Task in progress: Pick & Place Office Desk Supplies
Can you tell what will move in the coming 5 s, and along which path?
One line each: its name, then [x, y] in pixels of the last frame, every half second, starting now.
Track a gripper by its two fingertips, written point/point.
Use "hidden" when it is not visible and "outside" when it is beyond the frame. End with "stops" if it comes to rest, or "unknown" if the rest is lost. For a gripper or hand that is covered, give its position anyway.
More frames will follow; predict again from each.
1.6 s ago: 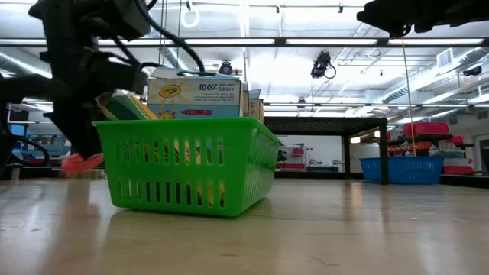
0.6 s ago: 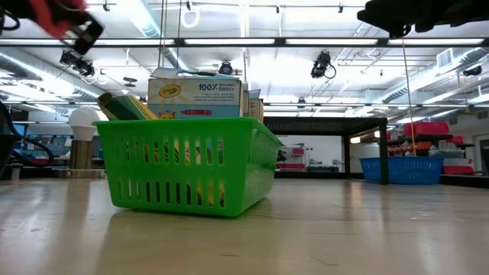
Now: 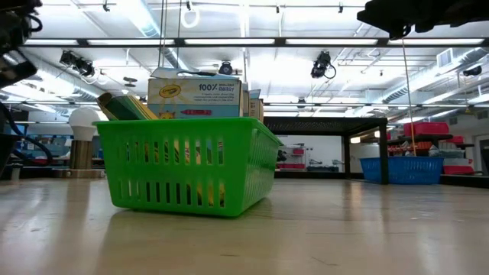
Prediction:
robot's left gripper: outside outside outside outside outside [51, 91]/outside [47, 113]/outside [16, 168]/outside [13, 174]/outside outside outside

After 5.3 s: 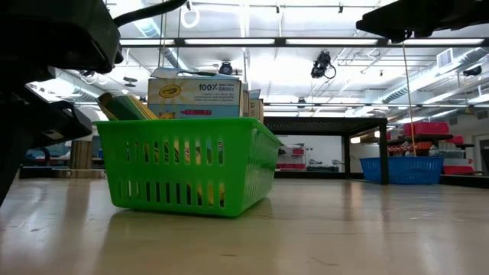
lime green rubber wristband: hidden hidden hidden [6, 180] [18, 144] hidden hidden hidden hidden hidden hidden
robot's left gripper: outside outside outside outside [14, 101]/[12, 101] outside outside outside outside [58, 52]/[30, 44] [131, 33]/[116, 25]
robot's right gripper: [363, 18]/[356, 25] [363, 18]/[356, 25] [362, 20]/[356, 26] [362, 20]/[356, 26] [362, 20]/[356, 26] [362, 20]/[356, 26] [362, 20]/[356, 26] [362, 20]/[356, 26] [362, 24]/[356, 30] [365, 40]/[356, 45] [369, 68]/[351, 72]

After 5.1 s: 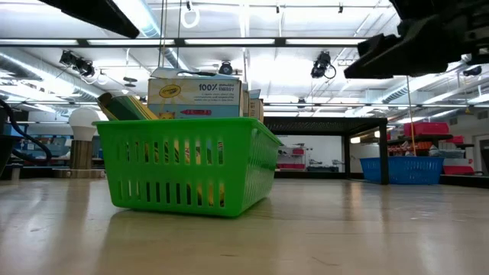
green basket of crayon boxes: [188, 163] [188, 163] [188, 163] [188, 163] [188, 163] [188, 163] [194, 163] [208, 162] [227, 159] [248, 160] [246, 153]
robot's left gripper: [134, 36]/[120, 29] outside [144, 41]/[127, 25] [150, 52]/[133, 38] [150, 49]/[133, 36] stops
robot's right gripper: [366, 70]/[348, 74] [359, 64]/[340, 66] [344, 94]/[320, 91] [320, 117]/[290, 109] [306, 130]/[277, 118] [298, 149]/[269, 138] [282, 152]/[269, 145] [279, 154]/[277, 153] [300, 169]/[298, 168] [303, 143]/[301, 143] [295, 133]/[293, 133]

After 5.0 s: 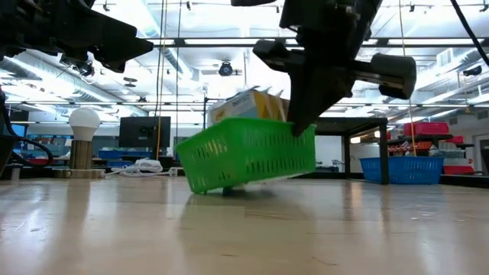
green basket of crayon boxes: [246, 153] [252, 146] [259, 156] [260, 154] [266, 154] [291, 160] [293, 155] [291, 152] [300, 161] stops
blue rubber wristband: [234, 190] [243, 190] [246, 189] [250, 187] [252, 187] [261, 190] [262, 189] stops
robot's left gripper: [151, 46]/[134, 33] [151, 47]/[134, 33] [151, 47]/[134, 33] [151, 47]/[134, 33] [151, 47]/[134, 33] [152, 39]/[136, 24] [156, 28]/[138, 7] [166, 47]/[151, 30] [173, 63]/[159, 49] [165, 83]/[148, 68] [164, 85]/[147, 70]
robot's right gripper: [295, 133]/[293, 133] [298, 121]/[297, 120] [304, 136]/[304, 135] [300, 131]/[300, 131] [303, 130]/[302, 130] [338, 142]/[337, 141] [337, 141]/[329, 138] [330, 133]/[322, 129] [310, 90]/[302, 86] [358, 86]/[331, 96] [366, 129]/[358, 129]

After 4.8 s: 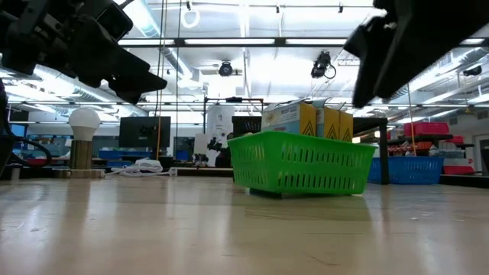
blue rubber wristband: [265, 192] [265, 192] [265, 192] [266, 191] [277, 190] stops
robot's left gripper: [164, 85]/[147, 70] [164, 85]/[147, 69] [164, 84]/[147, 69] [164, 83]/[147, 68] [165, 81]/[149, 65] [167, 75]/[151, 60] stops
robot's right gripper: [377, 95]/[355, 104] [364, 172]/[364, 172] [359, 185]/[359, 185] [361, 192]/[360, 192] [346, 186]/[346, 186] [360, 175]/[360, 175] [372, 167]/[372, 167] [376, 128]/[371, 127] [331, 107]/[321, 113] [324, 138]/[315, 138] [319, 172]/[313, 166]

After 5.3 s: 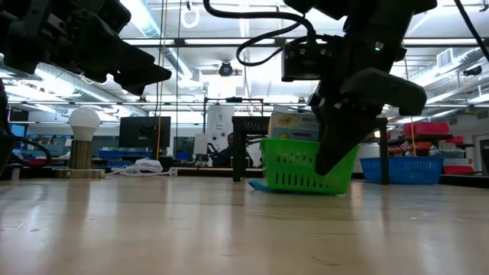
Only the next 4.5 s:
green basket of crayon boxes: [309, 163] [319, 156] [327, 133] [316, 95] [307, 81] [303, 84] [301, 96] [302, 106] [304, 106] [305, 103]
robot's right gripper: [322, 173]/[321, 173] [331, 165]/[331, 165] [342, 143]/[342, 143] [329, 100]/[329, 100] [318, 78]/[318, 78] [310, 84]/[310, 84] [309, 94]/[309, 94] [310, 113]/[310, 113] [314, 111]/[314, 111] [313, 103]/[313, 103]

